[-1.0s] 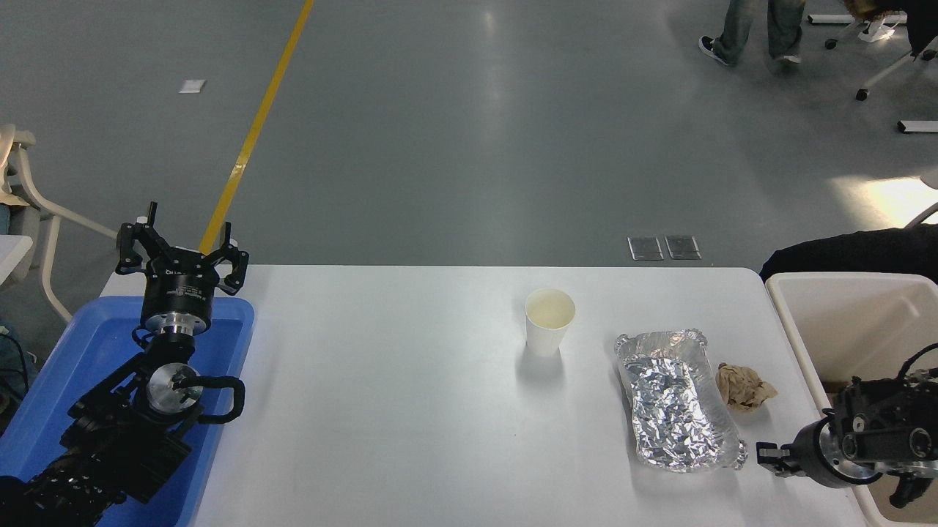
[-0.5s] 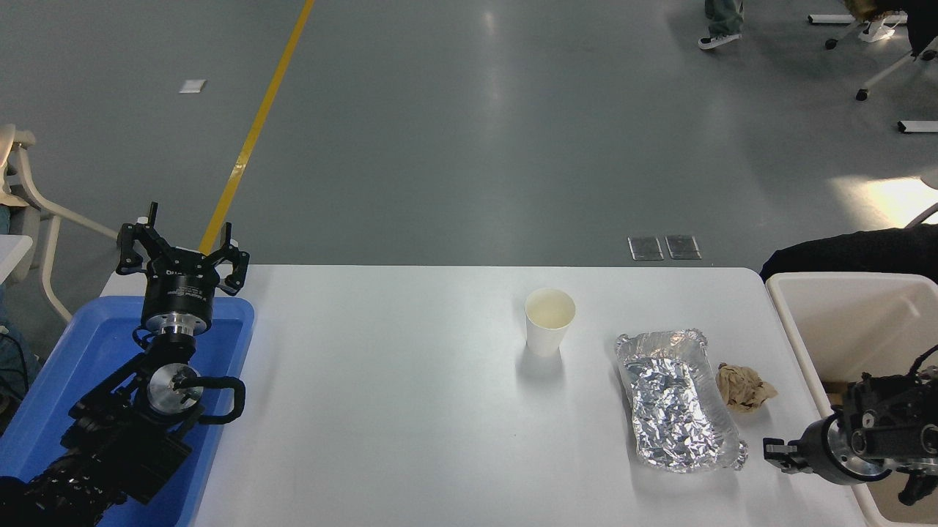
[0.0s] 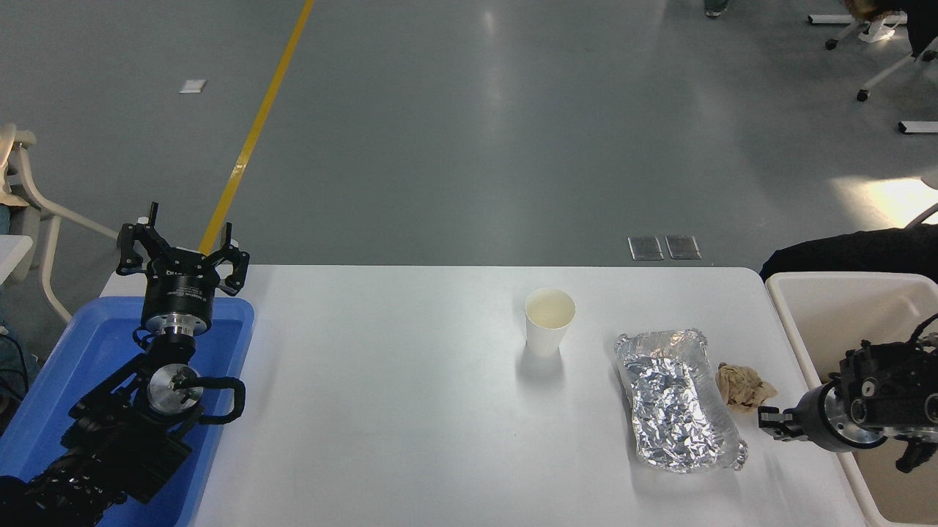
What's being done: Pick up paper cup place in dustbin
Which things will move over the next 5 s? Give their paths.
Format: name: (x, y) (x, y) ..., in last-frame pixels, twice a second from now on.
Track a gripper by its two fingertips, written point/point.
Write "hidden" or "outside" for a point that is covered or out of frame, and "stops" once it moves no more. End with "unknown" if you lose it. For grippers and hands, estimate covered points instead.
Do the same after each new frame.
white paper cup: (548, 322) (548, 322) (548, 322) (548, 322) (548, 322) (548, 322) (548, 322) (548, 322) (554, 326) (563, 322) (594, 279)
robot's right gripper: (754, 433)/(820, 444) (757, 366)/(825, 372) (723, 324)/(797, 319) (662, 314)/(741, 307) (644, 297)/(722, 290) (606, 263)/(674, 258) (561, 263)/(619, 262) (552, 308)/(600, 312) (588, 324)/(588, 324) (585, 317)/(585, 317) (624, 271)/(624, 271)

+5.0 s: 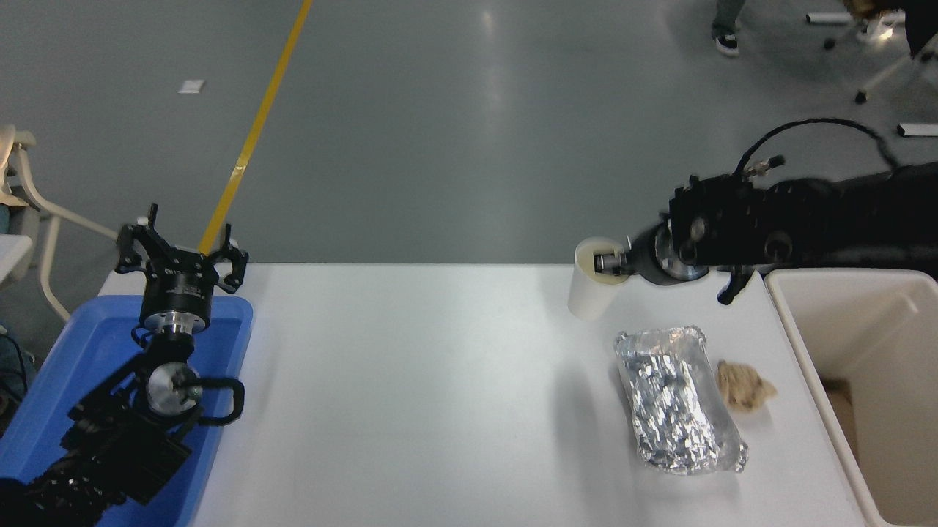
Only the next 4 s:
white paper cup: (595, 278) (656, 232) (763, 213) (928, 231) (930, 325) (888, 392) hidden hidden hidden
robot's right gripper: (625, 269)/(625, 269) (667, 217)/(667, 217) (803, 182)/(803, 182) outside outside (913, 401)/(927, 413) (882, 378)/(933, 426) (871, 234)/outside (678, 244)/(748, 253)

